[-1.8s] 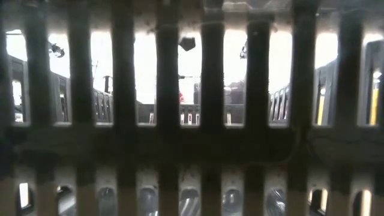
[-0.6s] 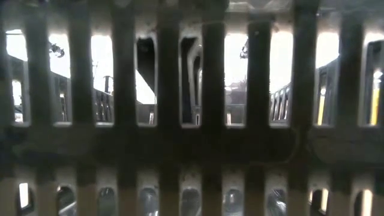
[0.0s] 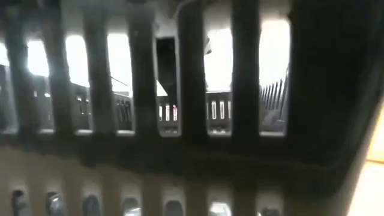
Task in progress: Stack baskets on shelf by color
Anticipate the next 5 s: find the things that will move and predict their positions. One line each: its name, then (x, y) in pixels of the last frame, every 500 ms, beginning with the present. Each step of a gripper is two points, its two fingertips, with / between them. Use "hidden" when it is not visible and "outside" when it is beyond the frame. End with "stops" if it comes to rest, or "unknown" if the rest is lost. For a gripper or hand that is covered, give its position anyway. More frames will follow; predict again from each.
black slotted plastic basket: (171, 108) (157, 32) (98, 31) (103, 51) (85, 70) (75, 71) (70, 79) (65, 95) (59, 111) stops
black slotted plastic basket: hidden (89, 127) (89, 127) (89, 127) (78, 127) (76, 127) (73, 126) (67, 124) (61, 122) stops
left gripper: (170, 99)/(176, 101) (146, 15)/(151, 15) (132, 5)/(136, 4) (134, 30)/(138, 29) (123, 57)/(127, 55) (118, 60)/(122, 58) (103, 51)/(113, 54) (82, 44)/(100, 52) (60, 36)/(87, 51) (34, 44)/(44, 45) (7, 102)/(25, 98)

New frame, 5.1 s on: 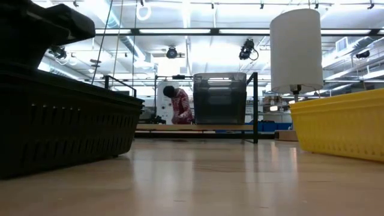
black slotted plastic basket: (59, 113) (68, 115) (98, 85) (138, 74) (160, 86) (168, 94) (173, 101) (178, 106) (177, 108) stops
black slotted plastic basket: (60, 122) (68, 122) (98, 92) (139, 79) (160, 90) (168, 97) (173, 104) (178, 109) stops
left gripper: (3, 111)/(23, 107) (18, 132)/(29, 128) (64, 99)/(69, 96) (128, 73)/(131, 72) (158, 79)/(161, 78) (170, 87)/(172, 86) (178, 94)/(181, 92) (183, 97)/(185, 95) (168, 85)/(171, 84) (154, 74)/(157, 72) (129, 58)/(131, 55)

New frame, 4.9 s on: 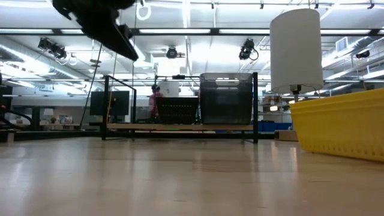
nested yellow plastic baskets: (348, 125) (348, 125) (348, 125) (348, 125) (348, 125) (348, 125) (348, 125) (348, 125) (350, 124) (323, 110) (257, 83)
left gripper: (135, 61)/(138, 58) (103, 47)/(105, 44) (76, 53)/(79, 50) (59, 30)/(61, 26) (57, 2)/(60, 1) (96, 8)/(99, 4) (92, 47)/(94, 43) (88, 53)/(89, 50) (73, 62)/(75, 59) (70, 60)/(72, 57) (65, 56)/(66, 51)
right gripper: outside outside (290, 25)/(286, 23) (364, 46)/(355, 45) outside outside outside outside outside (329, 124)/(326, 120) (260, 93)/(258, 89)

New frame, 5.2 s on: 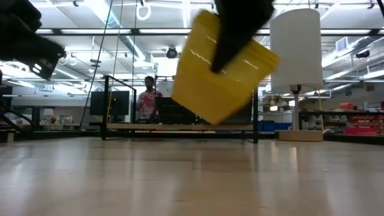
nested yellow plastic baskets: (221, 69) (189, 49) (157, 29) (138, 51) (137, 71) (139, 85) (137, 88) (137, 92) (138, 103) (137, 110) (138, 110)
left gripper: (62, 53)/(64, 49) (67, 46)/(69, 42) (72, 39)/(74, 35) (89, 55)/(90, 51) (89, 60)/(90, 56) (91, 68)/(92, 65) stops
right gripper: (215, 72)/(214, 68) (181, 50)/(179, 47) (146, 28)/(145, 25) (126, 55)/(125, 52) (124, 76)/(122, 73) (126, 89)/(124, 87) (124, 91)/(123, 89) (125, 95)/(123, 93) (129, 98)/(125, 96) (132, 99)/(128, 97) (136, 100)/(134, 98)

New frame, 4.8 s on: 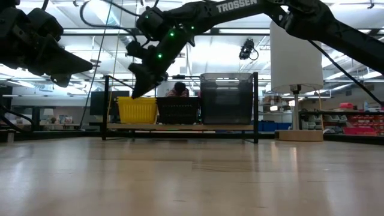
left gripper: (91, 69)/(93, 65) (91, 69)/(93, 65) (91, 69)/(93, 65) (91, 68)/(93, 65) (91, 65)/(92, 61) (90, 68)/(92, 63) (93, 69)/(94, 65) (96, 63)/(98, 59) (101, 50)/(102, 46) (108, 52)/(109, 48) (107, 55)/(109, 51)
right gripper: (134, 98)/(132, 97) (139, 102)/(137, 100) (135, 100)/(133, 98) (132, 93)/(130, 90) (146, 67)/(143, 65) (164, 66)/(160, 63) (195, 46)/(191, 41) (224, 25)/(223, 19) (254, 19)/(255, 12) (274, 33)/(275, 27) (288, 48)/(288, 44)

